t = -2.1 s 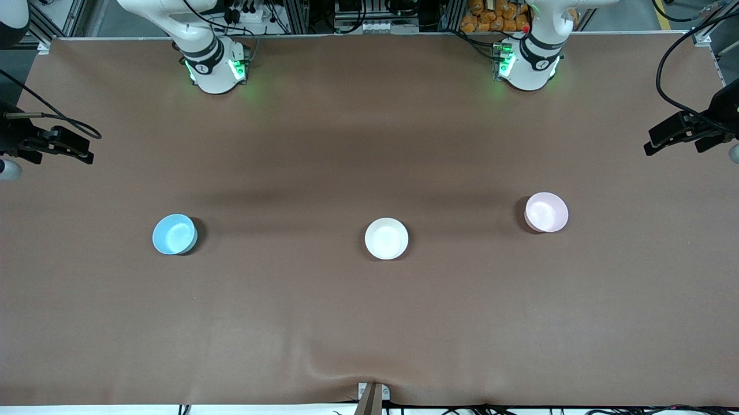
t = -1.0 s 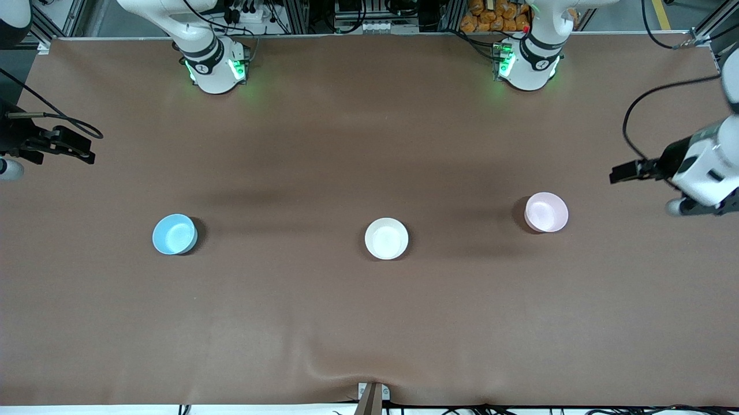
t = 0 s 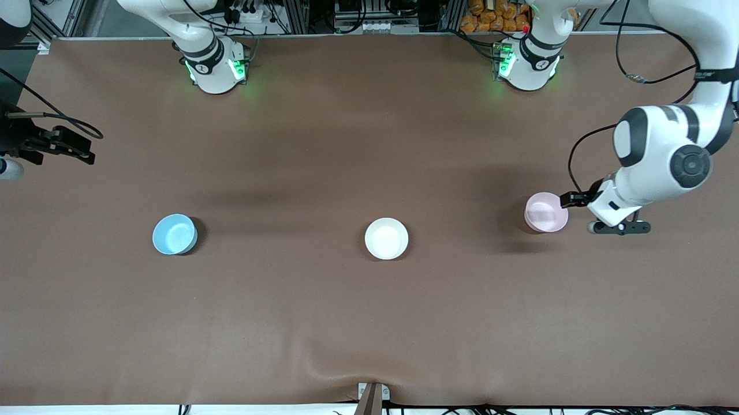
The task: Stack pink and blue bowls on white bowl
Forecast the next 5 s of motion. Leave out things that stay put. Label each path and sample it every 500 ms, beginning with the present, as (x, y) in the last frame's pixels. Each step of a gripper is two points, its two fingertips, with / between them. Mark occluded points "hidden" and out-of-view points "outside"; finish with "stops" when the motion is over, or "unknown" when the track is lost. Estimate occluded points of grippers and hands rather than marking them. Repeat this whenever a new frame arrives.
pink bowl: (546, 212) (546, 212) (546, 212) (530, 220) (501, 232) (441, 236) (397, 237) (385, 239) stops
robot's left gripper: (564, 206)/(591, 205) (556, 210)/(575, 212) (562, 214)/(572, 216) (567, 226)/(568, 226) (531, 236)/(532, 236) (460, 237)/(461, 237) (413, 240)/(414, 240) (405, 239)/(406, 239) (407, 236)/(408, 236) (405, 233)/(406, 233) (400, 234)/(414, 235)
robot's right gripper: (44, 160)/(91, 160) (43, 161)/(91, 160) (43, 161)/(91, 160) (45, 162)/(93, 161) (47, 163)/(94, 163) (48, 164)/(95, 163) (58, 169)/(105, 167) (60, 173)/(107, 171) (58, 176)/(103, 175) (46, 173)/(90, 174) (84, 202)/(122, 203)

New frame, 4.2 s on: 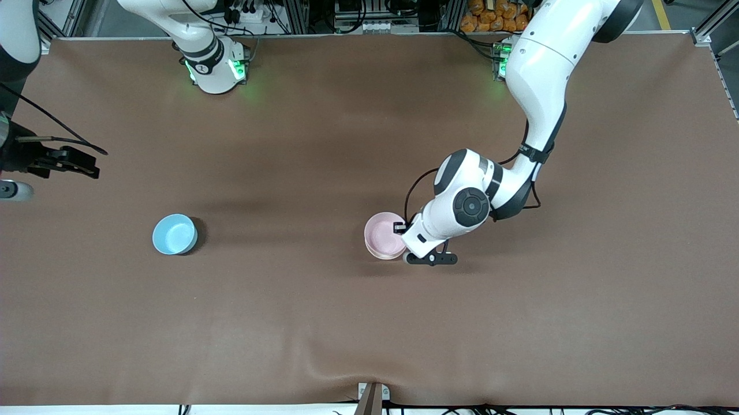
blue bowl: (174, 234) (174, 234) (174, 234) (174, 234) (175, 238) (175, 241) (176, 244) (230, 237) (312, 233) (358, 233) (369, 234)
robot's left gripper: (406, 234)/(406, 234) (406, 233)/(407, 233) (399, 238)/(421, 238) (461, 262)/(495, 259) (548, 261)/(586, 264) (606, 199)/(651, 201) (655, 131)/(706, 130) (652, 126)/(703, 125) (650, 130)/(700, 129) (644, 132)/(693, 132) (639, 133)/(687, 134)
robot's right gripper: (51, 174)/(96, 174) (59, 184)/(101, 185) (96, 211)/(133, 213) (125, 234)/(156, 235) (140, 239)/(169, 238) (155, 238)/(166, 238) (157, 246)/(158, 245) (204, 235)/(205, 235) (299, 227)/(300, 227) (357, 220)/(358, 220) (368, 221)/(369, 222)

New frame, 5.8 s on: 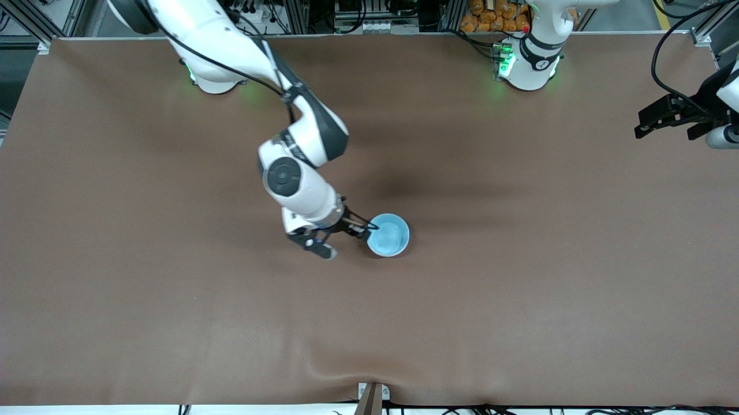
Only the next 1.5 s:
robot's right gripper: (340, 227)/(361, 237) (222, 230)/(256, 238) (98, 196)/(136, 196) (33, 158)/(75, 156)

